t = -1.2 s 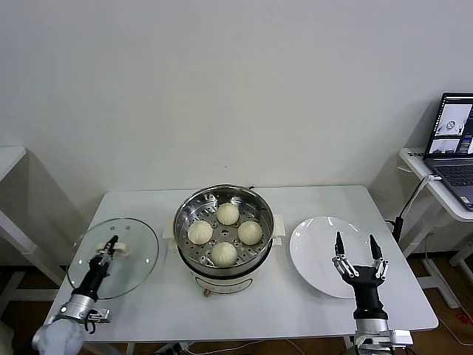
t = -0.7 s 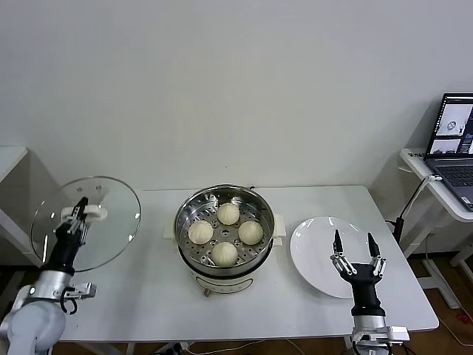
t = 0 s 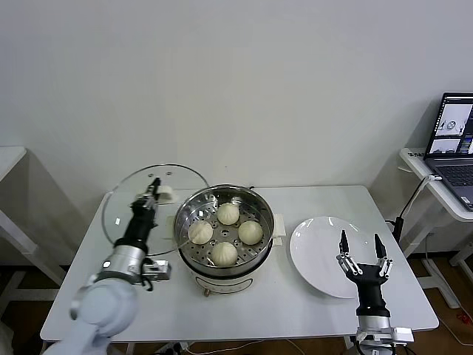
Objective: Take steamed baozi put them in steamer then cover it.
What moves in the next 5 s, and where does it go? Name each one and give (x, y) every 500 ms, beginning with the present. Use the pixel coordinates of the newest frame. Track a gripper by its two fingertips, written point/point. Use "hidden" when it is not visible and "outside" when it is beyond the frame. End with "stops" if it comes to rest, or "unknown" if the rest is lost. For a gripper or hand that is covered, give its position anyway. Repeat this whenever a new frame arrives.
glass lid with white handle: (157, 209) (194, 213) (224, 217) (227, 219) (224, 220) (225, 223) stops
robot's left gripper: (155, 176)/(156, 180) (205, 182)/(205, 186) (227, 187)/(227, 190) (231, 188)/(231, 191) (228, 191)/(228, 194) (230, 194)/(230, 197) (230, 194)/(230, 197) (229, 195)/(229, 198) (229, 196)/(229, 201) (222, 192)/(223, 208) (205, 196)/(212, 218)
robot's right gripper: (378, 236)/(346, 233) (380, 238)/(347, 235) (377, 241)/(344, 238) (375, 241)/(342, 238) (372, 241)/(339, 238) stops

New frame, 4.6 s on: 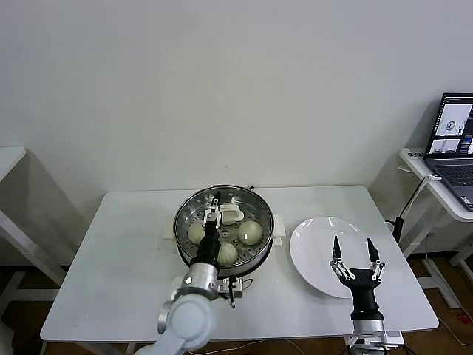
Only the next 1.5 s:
robot's left gripper: (219, 192)/(221, 211) (195, 194)/(207, 216) (122, 201)/(157, 216) (89, 221)/(129, 228)
robot's right gripper: (371, 241)/(338, 239) (370, 239)/(337, 237) (371, 234)/(338, 232) (371, 229)/(337, 228)

